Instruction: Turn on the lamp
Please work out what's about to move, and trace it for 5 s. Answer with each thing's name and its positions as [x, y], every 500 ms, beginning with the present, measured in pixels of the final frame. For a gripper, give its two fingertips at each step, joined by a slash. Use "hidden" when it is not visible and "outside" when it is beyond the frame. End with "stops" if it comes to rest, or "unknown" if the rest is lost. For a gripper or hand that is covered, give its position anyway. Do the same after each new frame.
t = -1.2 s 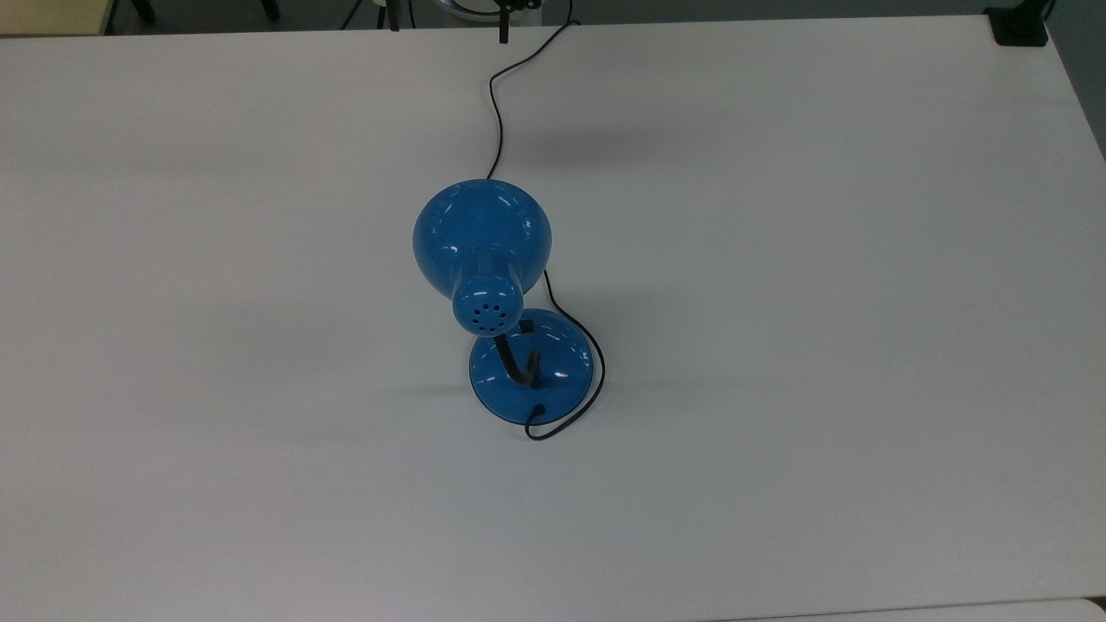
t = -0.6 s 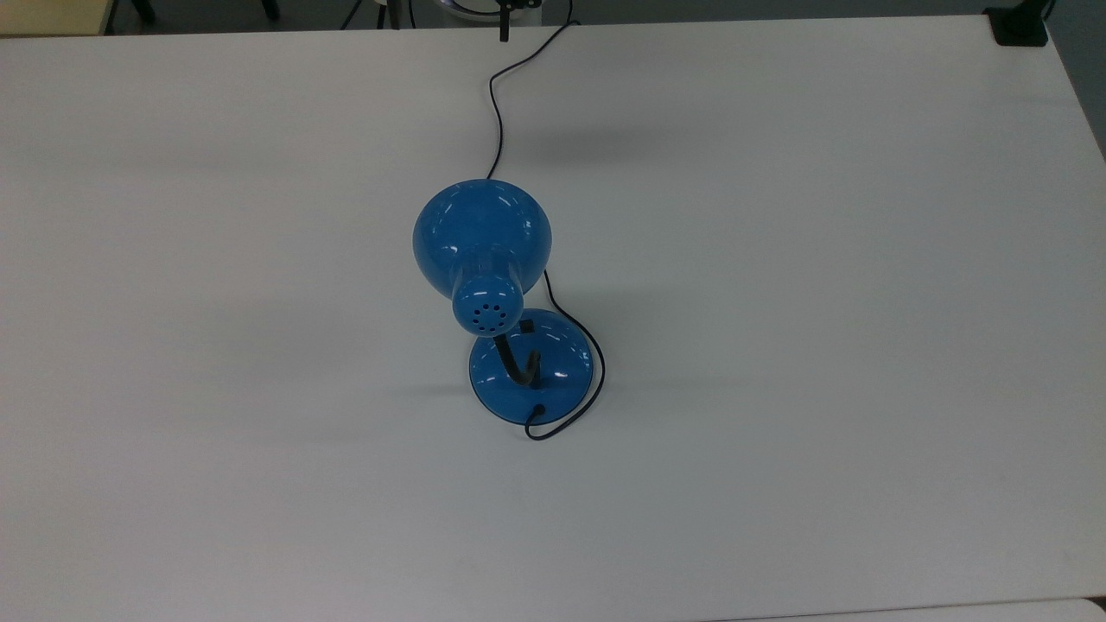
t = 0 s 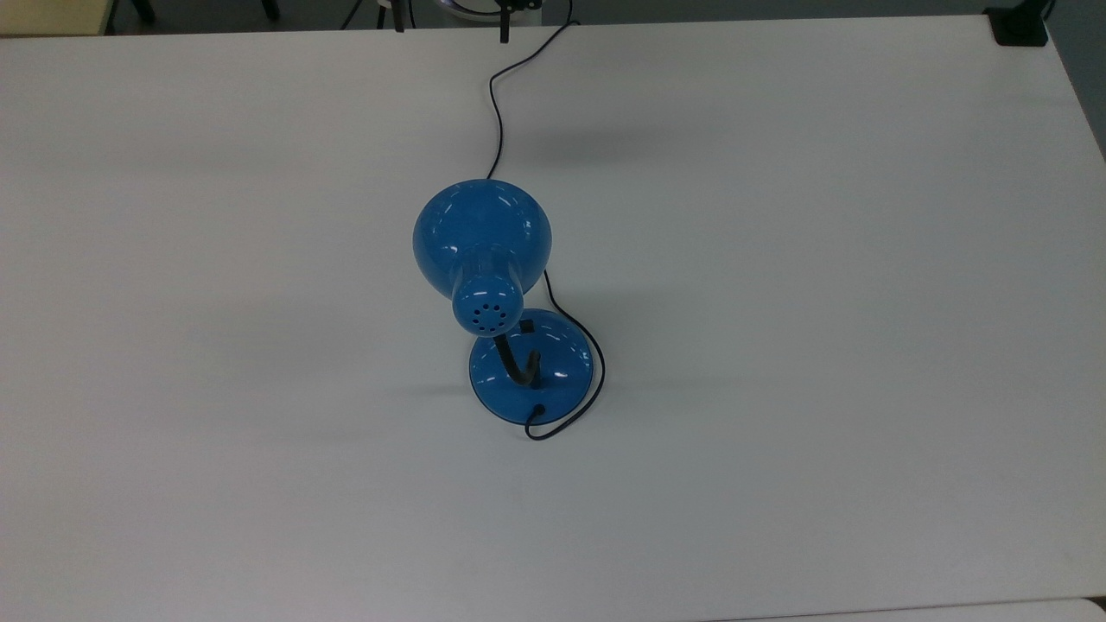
black robot gripper: [399, 31]/[505, 41] [437, 45]/[473, 48] [452, 49]/[460, 50] [460, 90]/[469, 90] [489, 185]/[497, 185] [517, 254]/[525, 254] [536, 309]/[543, 309] [537, 324]/[544, 324] [533, 329]/[540, 329] [531, 335]/[538, 335] [531, 339]/[539, 339]

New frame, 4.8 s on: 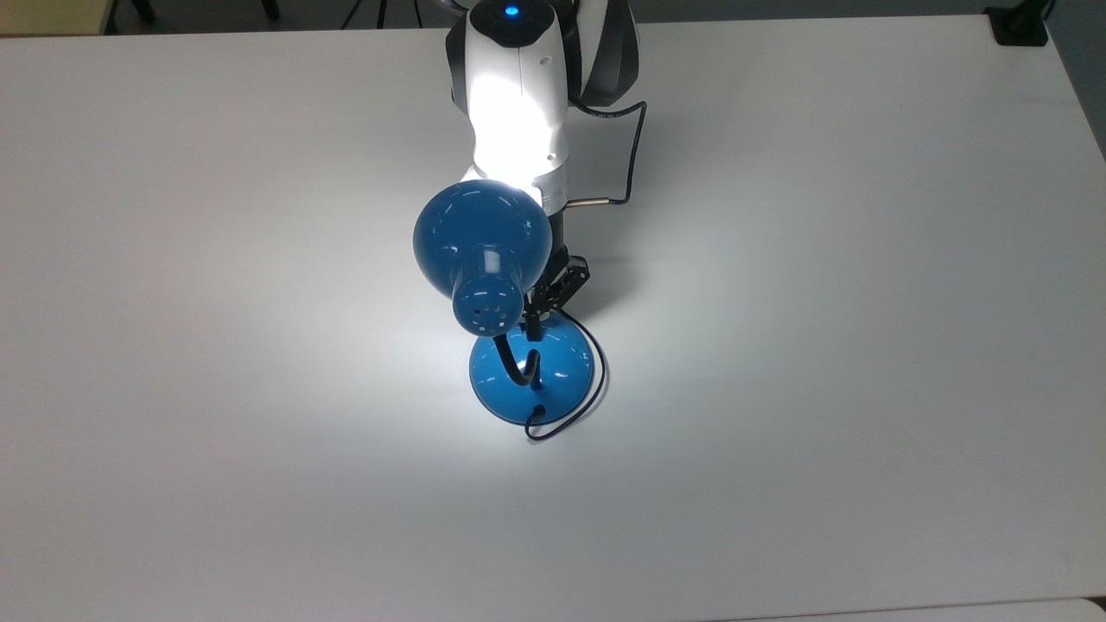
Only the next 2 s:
black robot gripper: [531, 339]/[539, 339] [529, 333]/[537, 333] [502, 262]/[511, 262] [477, 163]/[500, 163] [432, 86]/[517, 94]

